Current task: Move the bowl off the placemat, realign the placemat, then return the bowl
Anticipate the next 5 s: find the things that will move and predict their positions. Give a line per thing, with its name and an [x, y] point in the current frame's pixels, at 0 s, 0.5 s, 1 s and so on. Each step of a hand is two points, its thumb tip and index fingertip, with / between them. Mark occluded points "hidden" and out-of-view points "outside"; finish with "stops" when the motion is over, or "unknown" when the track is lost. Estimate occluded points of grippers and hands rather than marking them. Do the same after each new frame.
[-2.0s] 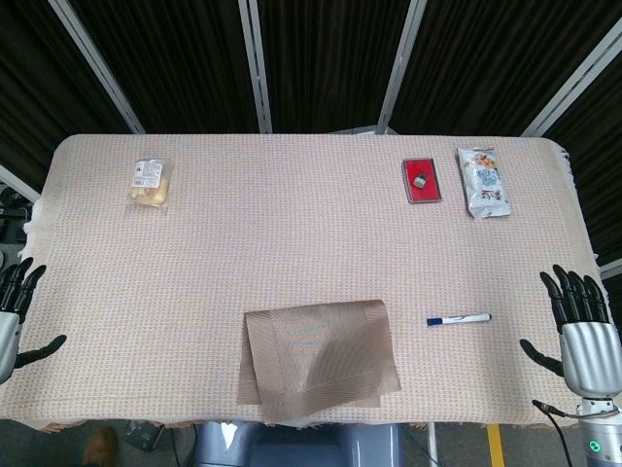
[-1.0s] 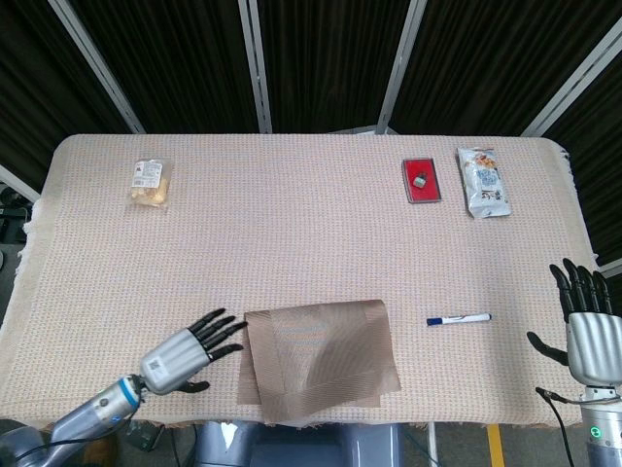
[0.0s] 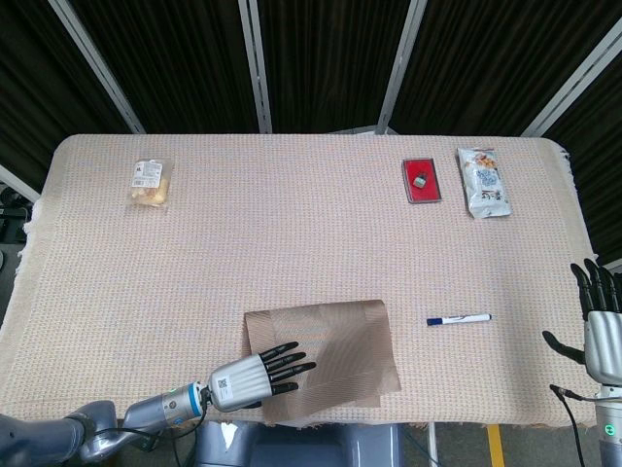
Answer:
brown woven placemat: [317, 358] [318, 355] [318, 344] [312, 323] [311, 311] stops
beige bowl: hidden hidden [282, 361] [282, 361] [282, 361] [282, 361] [282, 359] [285, 351] [228, 286] [126, 237] [131, 270]
left robot hand: [261, 404]/[297, 386] [268, 397]/[297, 383] [274, 363]/[288, 346] [254, 288]/[259, 247] [230, 296]/[242, 253] [234, 368]/[254, 345] [251, 373]/[273, 355] [262, 368]/[276, 356] [212, 309]/[219, 298] [122, 267]/[120, 261] [135, 279]/[137, 226]
right robot hand: [543, 332]/[571, 264] [542, 332]/[569, 264] [538, 333]/[565, 265] [538, 333]/[565, 265] [532, 334]/[556, 266] [534, 335]/[558, 267] [537, 335]/[561, 266] [537, 334]/[563, 266] [532, 335]/[556, 267] [524, 337]/[544, 268] [526, 337]/[548, 268]

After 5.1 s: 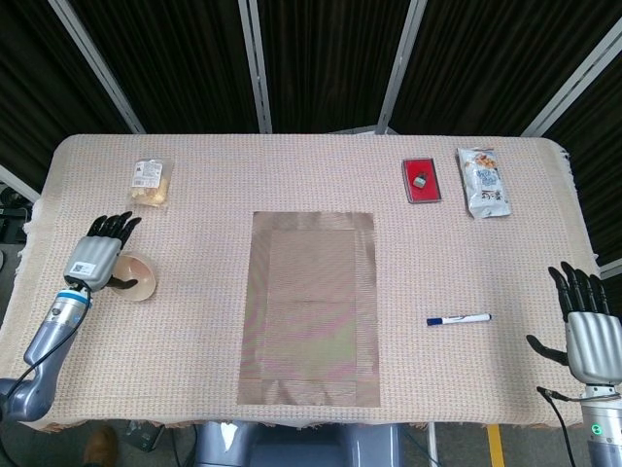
beige bowl: [132, 276] [138, 255] stops
left robot hand: [137, 281]/[140, 219] [114, 290]/[100, 218] [91, 316]/[73, 241] [100, 321]/[88, 248] [97, 317]/[84, 244] [97, 316]/[84, 243] [101, 317]/[89, 244] stops
right robot hand: [527, 337]/[549, 268] [507, 343]/[519, 273] [463, 363]/[451, 303] [403, 391]/[369, 354] [365, 400]/[335, 381] [358, 402]/[329, 387] [363, 401]/[335, 384] [358, 401]/[332, 384] [352, 395]/[318, 374] [345, 389]/[330, 379] [350, 380]/[342, 372]

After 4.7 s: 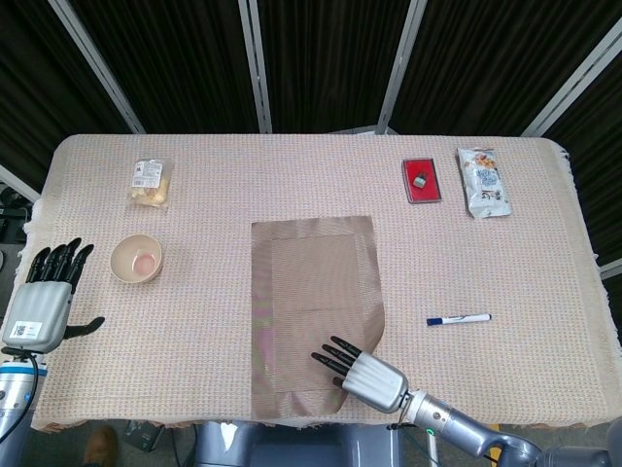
brown woven placemat: [316, 314] [320, 309] [326, 296] [340, 270] [354, 252] [359, 250] stops
left robot hand: [104, 318]/[93, 245] [104, 319]/[93, 246] [103, 319]/[92, 245] [100, 317]/[87, 243] [102, 314]/[91, 242] [140, 310]/[143, 243] [202, 292]/[221, 241] [236, 273]/[250, 239] [253, 268]/[265, 236] [265, 264]/[276, 235] [268, 262]/[278, 236]
right robot hand: [343, 388]/[334, 380] [355, 374]/[346, 366] [378, 344]/[369, 335] [406, 290]/[398, 280] [428, 263]/[410, 235] [463, 289]/[452, 228] [492, 320]/[512, 250] [506, 325]/[529, 257] [512, 321]/[537, 253] [516, 318]/[545, 250] [520, 318]/[549, 249]

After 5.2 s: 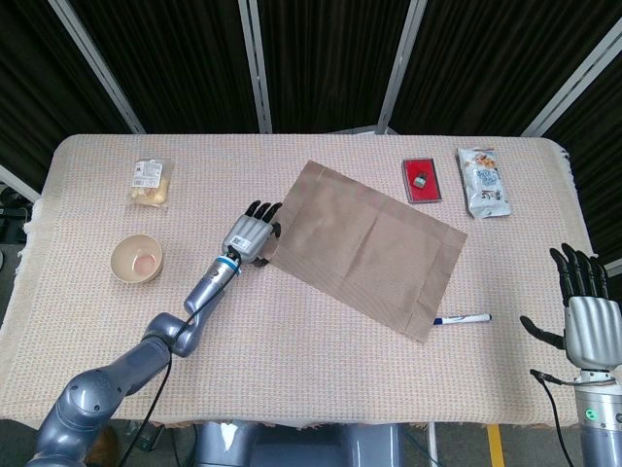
brown woven placemat: [360, 250] [360, 250] [360, 250] [353, 258] [334, 275] [305, 297] [292, 309] [282, 313] stops
left robot hand: [268, 261]/[278, 236] [268, 256]/[277, 237] [271, 261]/[274, 253] [269, 277]/[271, 270] [253, 311]/[256, 303] [224, 349]/[226, 342] [209, 367]/[213, 358] [195, 382]/[227, 330] [162, 342]/[187, 278] [121, 306]/[132, 262] [120, 292]/[122, 269]
right robot hand: [521, 317]/[551, 249] [521, 317]/[551, 249] [521, 317]/[552, 249] [513, 320]/[543, 252] [506, 326]/[534, 256] [505, 332]/[532, 262] [503, 332]/[530, 263] [500, 333]/[526, 264] [498, 335]/[522, 265] [493, 336]/[514, 266] [495, 333]/[515, 264]

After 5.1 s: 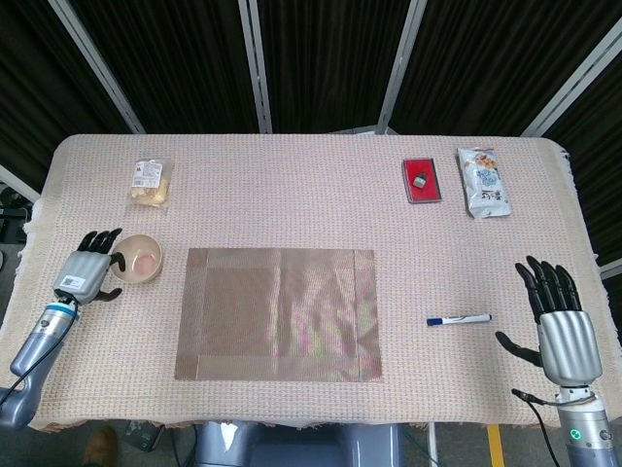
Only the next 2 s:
beige bowl: [136, 259] [138, 254] [174, 256] [252, 279] [275, 294]
left robot hand: [121, 290]/[122, 270] [130, 278]/[131, 267] [161, 277]/[164, 267] [233, 300]/[238, 292] [258, 318]/[261, 312]
right robot hand: [496, 333]/[516, 264] [498, 331]/[519, 262] [499, 331]/[521, 261] [505, 329]/[531, 259] [512, 328]/[540, 258]

